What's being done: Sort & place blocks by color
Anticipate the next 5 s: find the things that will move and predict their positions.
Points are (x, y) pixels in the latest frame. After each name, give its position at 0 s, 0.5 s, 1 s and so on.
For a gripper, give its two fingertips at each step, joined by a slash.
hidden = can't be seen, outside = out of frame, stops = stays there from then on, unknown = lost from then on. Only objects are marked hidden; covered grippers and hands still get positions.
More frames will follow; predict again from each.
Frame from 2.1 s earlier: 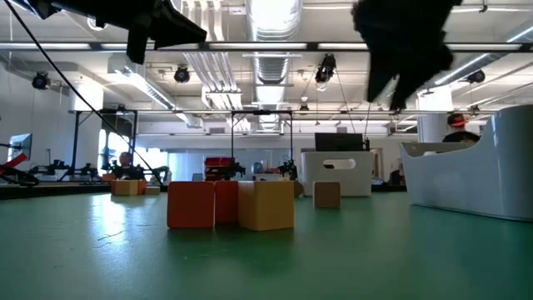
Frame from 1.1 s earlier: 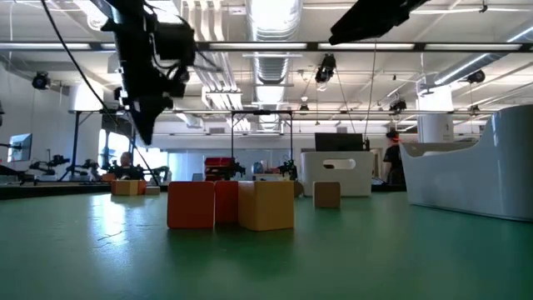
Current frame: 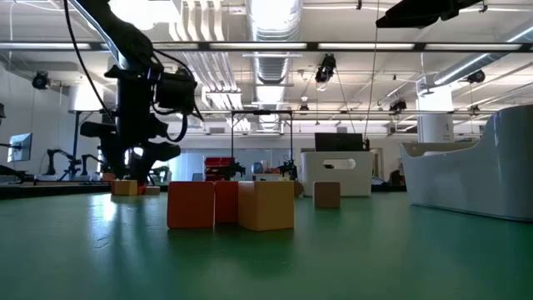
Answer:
yellow block: (125, 187) (125, 187) (124, 187) (166, 136) (219, 72) (254, 24) (260, 12) (261, 13) (262, 13) (263, 13) (272, 21)
robot's left gripper: (123, 177)/(140, 183) (122, 172)/(138, 179) (116, 180)/(131, 189) (120, 181)/(129, 186) (223, 99)/(230, 96) (255, 22)/(254, 8) (264, 19)/(262, 4) (265, 17)/(263, 1) (265, 18)/(263, 0) (265, 24)/(263, 5) (259, 34)/(256, 8)
robot's right gripper: (390, 11)/(380, 19) (388, 12)/(379, 21) (388, 12)/(379, 21) (388, 13)/(379, 21) (356, 5)/(349, 4) (294, 9)/outside (264, 5)/outside (266, 8)/outside (265, 14)/(270, 4) (266, 16)/(270, 8) (273, 15)/(277, 11)

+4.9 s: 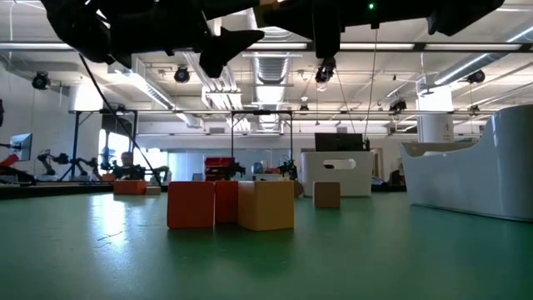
yellow block: (266, 14) (295, 47) (324, 127) hidden hidden hidden hidden hidden hidden hidden hidden
robot's left gripper: (263, 34)/(260, 4) (231, 51)/(239, 45) (223, 62)/(235, 62) (223, 65)/(234, 66) (225, 74)/(235, 76) (261, 102)/(266, 103) (281, 136)/(286, 135) (287, 172)/(293, 173) (281, 172)/(288, 175) (279, 175)/(286, 178) (277, 176)/(286, 179)
robot's right gripper: (270, 16)/(274, 10) (297, 46)/(302, 47) (323, 127)/(327, 128) (328, 174)/(331, 174) (327, 161)/(333, 161) (322, 99)/(327, 105) (339, 40)/(337, 53) (344, 46)/(341, 57) (344, 53)/(342, 63) (341, 49)/(339, 59) (341, 54)/(339, 63)

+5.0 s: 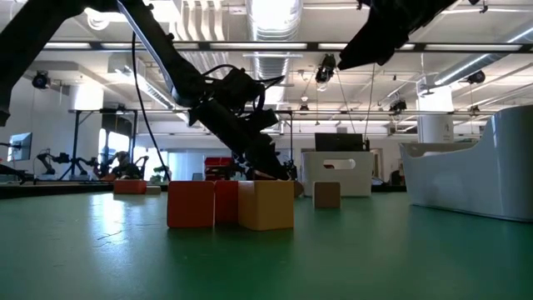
robot's left gripper: (277, 176)/(286, 179) (283, 172)/(292, 175) (280, 175)/(291, 177) (287, 141)/(295, 140) (253, 45)/(259, 38) (220, 26)/(224, 16) (235, 49)/(240, 38) (281, 150)/(290, 150) (285, 176)/(292, 182) (284, 174)/(295, 182) (283, 174)/(296, 179)
robot's right gripper: (341, 54)/(339, 63) (341, 55)/(339, 63) (341, 55)/(339, 63) (340, 58)/(340, 66) (305, 80)/(308, 81) (282, 121)/(282, 121) (306, 105)/(306, 105) (328, 67)/(328, 67) (350, 64)/(350, 64) (347, 67)/(347, 67) (350, 75)/(350, 75)

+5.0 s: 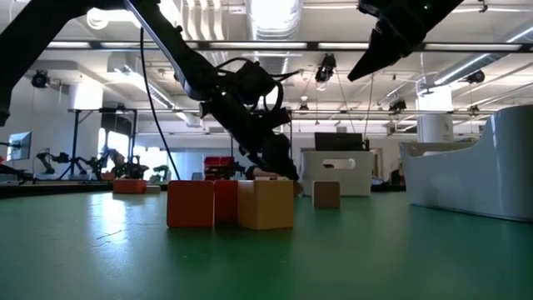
robot's left gripper: (283, 174)/(296, 179) (274, 177)/(286, 186) (268, 172)/(288, 172) (265, 167)/(290, 163) (262, 180)/(287, 179) (251, 173)/(277, 171) (259, 177)/(287, 171) (255, 190)/(284, 188) (268, 181)/(283, 194) (268, 185)/(282, 193) (268, 186)/(273, 189)

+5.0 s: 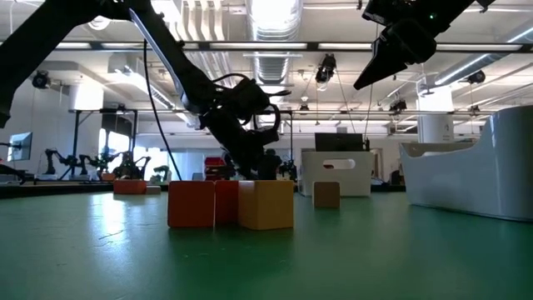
wooden cylinder block: hidden hidden (282, 41) (275, 19) (275, 20) (274, 27) (323, 65) hidden hidden hidden hidden
robot's left gripper: (268, 186)/(273, 189) (275, 136)/(279, 137) (268, 49)/(270, 45) (265, 35)/(266, 30) (264, 35)/(266, 30) (264, 36)/(266, 30) (260, 46)/(265, 35) (261, 45)/(266, 32) (260, 47)/(265, 34) (232, 115)/(249, 108) (158, 150)/(159, 155)
robot's right gripper: (355, 83)/(355, 83) (337, 73)/(337, 73) (335, 17)/(335, 18) outside/(296, 12) outside/(272, 13) (272, 2)/(272, 7) (289, 35)/(288, 42) (456, 112)/(454, 118) (428, 106)/(423, 116) (346, 74)/(339, 78) (364, 38)/(356, 44)

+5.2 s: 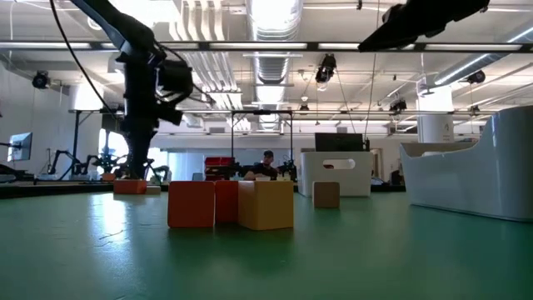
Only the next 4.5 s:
long red-orange block: (130, 187) (130, 187) (130, 187) (131, 181) (168, 128) (83, 24) hidden hidden hidden hidden
robot's left gripper: (144, 160)/(142, 165) (136, 176)/(124, 181) (138, 179)/(127, 185) (134, 183)/(129, 186) (171, 134)/(167, 138) (151, 33)/(141, 22) outside outside outside (136, 101)/(113, 101)
robot's right gripper: (370, 37)/(361, 44) (370, 35)/(361, 43) (370, 35)/(361, 43) (370, 35)/(361, 43) (364, 21)/(355, 27) (360, 11)/(351, 16) (360, 11)/(351, 16) (359, 8)/(351, 15) (359, 6)/(351, 16) (359, 16)/(351, 25)

